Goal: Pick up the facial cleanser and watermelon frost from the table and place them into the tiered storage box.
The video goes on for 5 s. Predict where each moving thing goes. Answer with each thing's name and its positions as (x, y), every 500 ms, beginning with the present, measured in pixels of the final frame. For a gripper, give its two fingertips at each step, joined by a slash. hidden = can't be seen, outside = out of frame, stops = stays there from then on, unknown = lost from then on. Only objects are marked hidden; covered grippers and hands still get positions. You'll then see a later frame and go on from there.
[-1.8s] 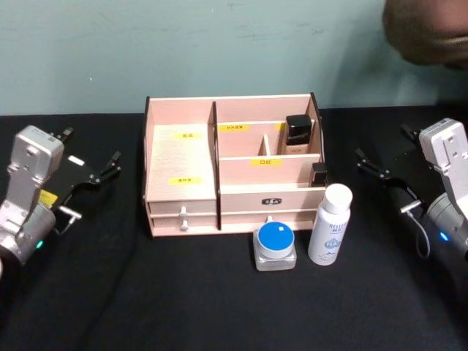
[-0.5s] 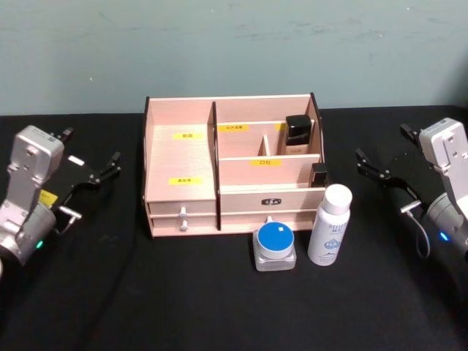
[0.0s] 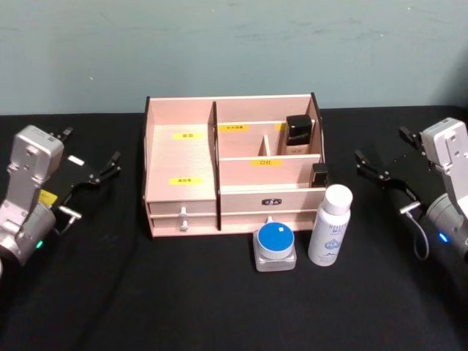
robot's right gripper: (361, 154)/(403, 132) (369, 146)/(414, 120) (375, 170)/(420, 139) (359, 223)/(400, 189) (351, 238)/(390, 207) (339, 242)/(375, 212) (328, 232)/(363, 203) (323, 219)/(358, 190) (319, 220)/(353, 191) (316, 223)/(350, 194) (317, 221)/(348, 195)

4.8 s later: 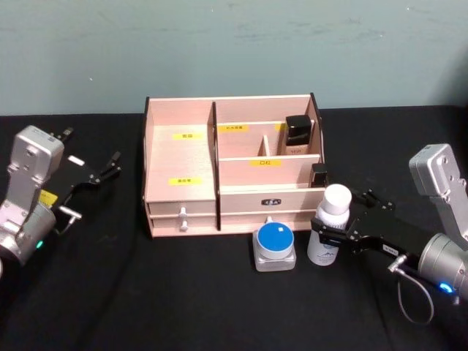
white cleanser bottle: (331, 224) (332, 223) (333, 222) (331, 211) (328, 197) (314, 170) (288, 137) (268, 121) (255, 114) (252, 113) (249, 123)
robot's right gripper: (316, 223)/(350, 194) (321, 217)/(344, 198) (322, 216)/(343, 198) (324, 212)/(344, 195) (320, 199)/(341, 180) (304, 166)/(326, 146) (273, 127)/(297, 106) (253, 115)/(276, 95) (240, 108)/(262, 90) (239, 107)/(261, 89) (238, 116)/(259, 99)

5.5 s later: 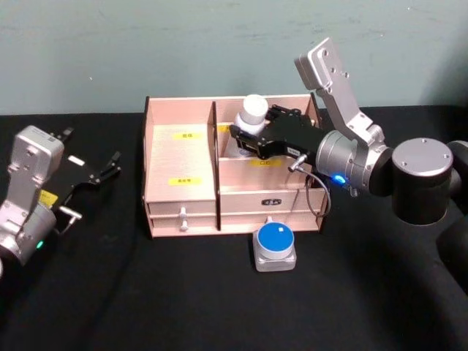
white cleanser bottle: (246, 137) (242, 136) (238, 136) stops
robot's right gripper: (236, 129)/(256, 112) (236, 135)/(256, 117) (231, 140)/(261, 114) (237, 126)/(271, 96) (273, 164)/(309, 128) (300, 234)/(334, 196) (298, 261)/(331, 227) (283, 262)/(315, 228) (270, 262)/(301, 228) (264, 261)/(295, 227) (262, 261)/(292, 228)

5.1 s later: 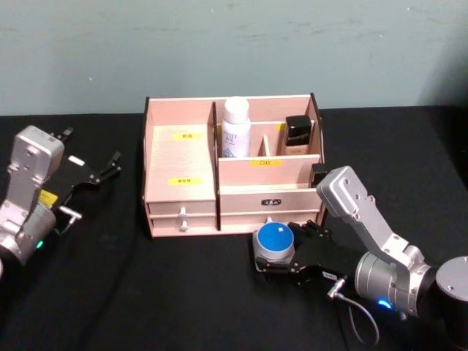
clear jar with blue lid: (275, 247) (273, 248) (271, 248) (269, 247) (265, 242) (235, 218) (210, 194) (192, 174) (191, 166) (186, 164) (186, 164)
robot's right gripper: (262, 261)/(292, 228) (263, 260)/(291, 229) (266, 255)/(287, 232) (266, 255)/(287, 232) (263, 247)/(284, 223) (233, 221)/(255, 194) (191, 201)/(213, 174) (188, 174)/(211, 151) (186, 166)/(209, 144) (180, 166)/(203, 144) (179, 165)/(203, 143)

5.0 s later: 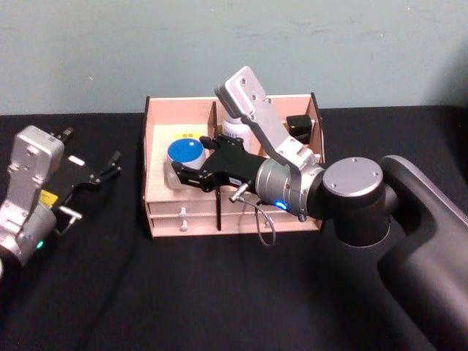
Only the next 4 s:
robot's right gripper: (179, 165)/(203, 143) (175, 162)/(210, 131) (197, 122)/(241, 87) (288, 85)/(343, 57) (340, 110)/(393, 91) (337, 146)/(385, 130) stops

